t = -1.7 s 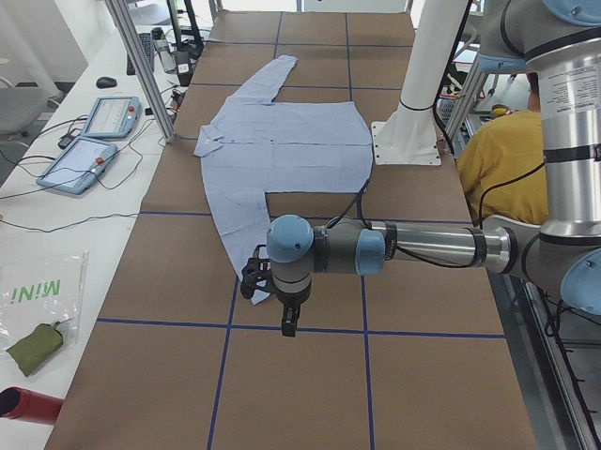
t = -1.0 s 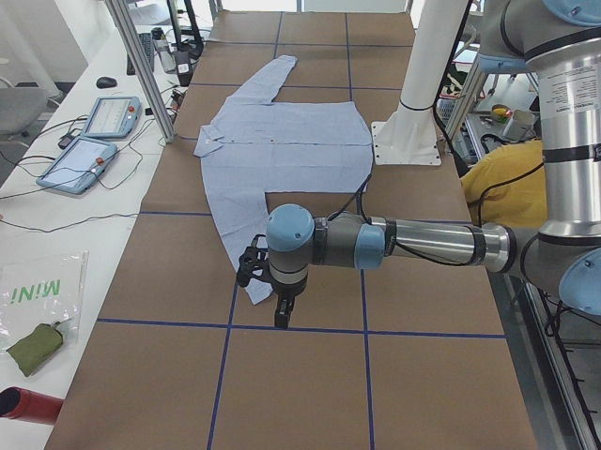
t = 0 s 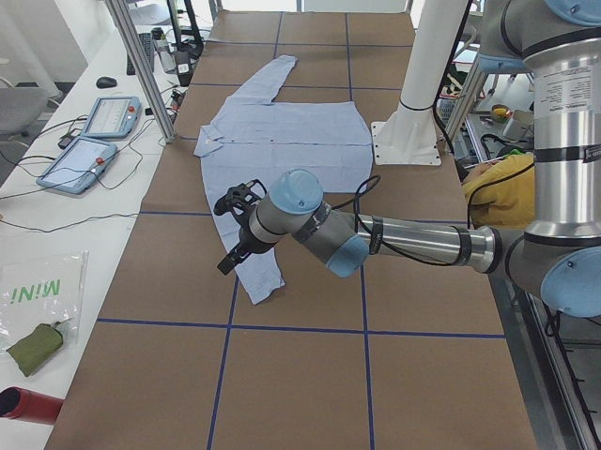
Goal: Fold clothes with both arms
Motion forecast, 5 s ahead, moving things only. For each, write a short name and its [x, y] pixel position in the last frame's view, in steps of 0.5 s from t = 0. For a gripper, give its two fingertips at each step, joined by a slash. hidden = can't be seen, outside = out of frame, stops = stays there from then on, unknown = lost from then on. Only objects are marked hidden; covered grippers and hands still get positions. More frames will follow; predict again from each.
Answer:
robot's right gripper: outside [285, 13]/[287, 6] [286, 32]/[289, 27] [290, 45]/[294, 41] [293, 54]/[296, 51] [294, 58]/[297, 54] [295, 60]/[297, 56] [295, 59]/[296, 58] [291, 54]/[291, 54] [266, 48]/[266, 48] [252, 72]/[252, 72]

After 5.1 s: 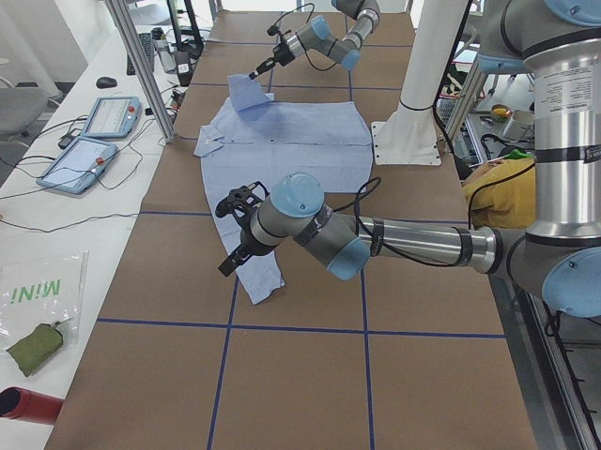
robot's left gripper: [226, 270]/[252, 248] [227, 271]/[252, 249] [227, 272]/[253, 250] [227, 272]/[253, 250] [227, 272]/[252, 250] [227, 269]/[254, 249] [243, 280]/[265, 257] [256, 291]/[272, 265] [265, 287]/[274, 260] [275, 287]/[279, 265] [279, 293]/[283, 271]
robot's right gripper: [250, 78]/[250, 78] [243, 111]/[243, 111] [245, 126]/[245, 126] [251, 135]/[251, 135] [248, 132]/[253, 126] [242, 100]/[251, 90] [261, 46]/[263, 37] [275, 19]/[274, 13] [283, 10]/[281, 5] stops

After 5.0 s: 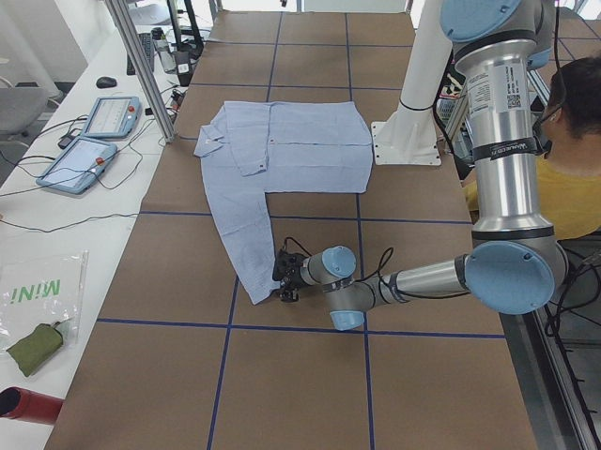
light blue shirt: [273, 167] [274, 165] [274, 163] [274, 160] [278, 153] [280, 151] stops
robot's left gripper: [279, 293]/[283, 271] [278, 289]/[281, 274] [278, 272]/[278, 272] [270, 224]/[270, 224] [266, 149]/[266, 149] [267, 104]/[267, 103] [267, 107]/[267, 107] [276, 108]/[276, 107] [283, 113]/[288, 97] [290, 119]/[298, 101] [303, 134]/[311, 115]
robot's right gripper: [283, 8]/[281, 4] [283, 8]/[281, 4] [283, 8]/[281, 4] [283, 8]/[281, 4] [283, 9]/[282, 4] [283, 9]/[281, 4] [282, 9]/[281, 4] [282, 8]/[280, 4] [281, 8]/[281, 4] [284, 19]/[285, 16] [310, 45]/[312, 40]

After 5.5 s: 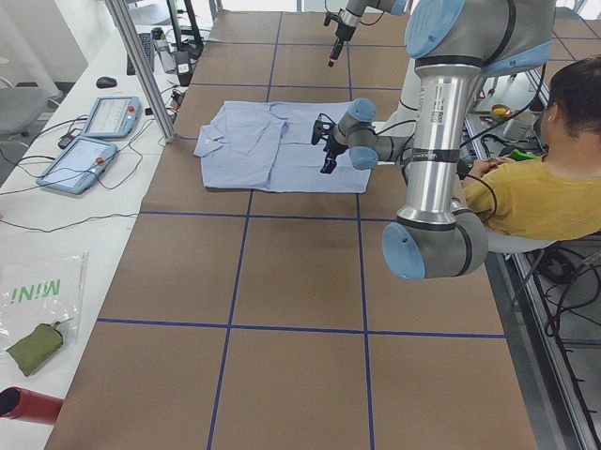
robot's left gripper: [321, 171]/[324, 152] [341, 185]/[340, 167] [351, 190]/[350, 174] [357, 191]/[356, 178] [358, 193]/[357, 181] [359, 193]/[358, 183] [361, 187]/[361, 187] [360, 179]/[360, 179] [360, 173]/[360, 173] stops
robot's right gripper: [329, 67]/[331, 59] [331, 69]/[332, 62] [331, 69]/[332, 62] [331, 69]/[332, 62] [331, 69]/[332, 62] [331, 69]/[332, 62] [331, 69]/[332, 62] [331, 70]/[332, 62] [334, 74]/[336, 68] [340, 84]/[342, 80] [347, 93]/[348, 92]

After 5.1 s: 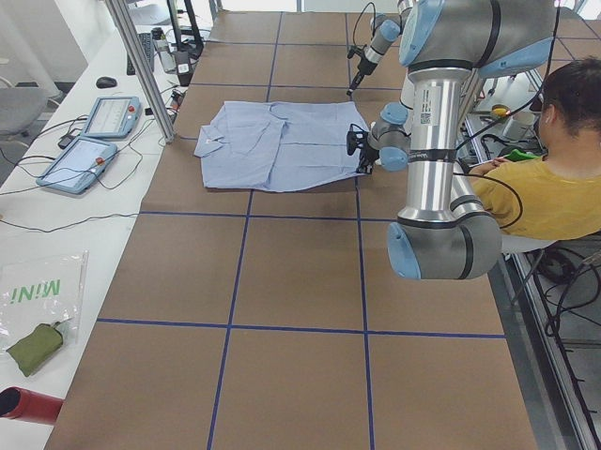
light blue shirt: [281, 146] [281, 146] [281, 146] [281, 146] [281, 144] [282, 143] [288, 139] [295, 134] [287, 138] [278, 142] [274, 143]
robot's left gripper: [358, 172]/[358, 172] [357, 172]/[357, 172] [357, 172]/[357, 172] [357, 172]/[357, 172] [357, 172]/[357, 172] [358, 166]/[358, 165] [369, 131]/[369, 131] [364, 118]/[364, 117] [325, 113]/[325, 112] [288, 115]/[288, 115] [260, 139]/[260, 139]
robot's right gripper: [348, 96]/[348, 95] [348, 102]/[349, 100] [350, 103]/[351, 101] [351, 106]/[352, 103] [352, 105]/[352, 104] [351, 100]/[351, 100] [357, 69]/[357, 69] [347, 57]/[347, 57] [320, 47]/[320, 47] [288, 55]/[288, 55] [267, 68]/[267, 68]

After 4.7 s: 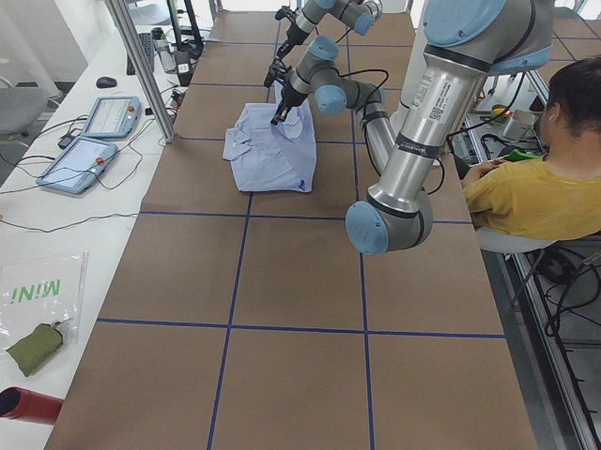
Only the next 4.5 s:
robot's left gripper: [274, 123]/[275, 123] [252, 148]/[252, 148] [242, 164]/[242, 164] [235, 168]/[235, 167] [231, 168]/[234, 165] [228, 166]/[242, 153] [266, 172]/[277, 154] [295, 183]/[302, 163] [302, 191]/[306, 172] [300, 191]/[304, 178]
robot's right gripper: [276, 64]/[276, 63] [264, 73]/[264, 72] [256, 87]/[256, 87] [250, 87]/[250, 87] [248, 87]/[248, 86] [247, 82]/[252, 75] [252, 77]/[258, 69] stops

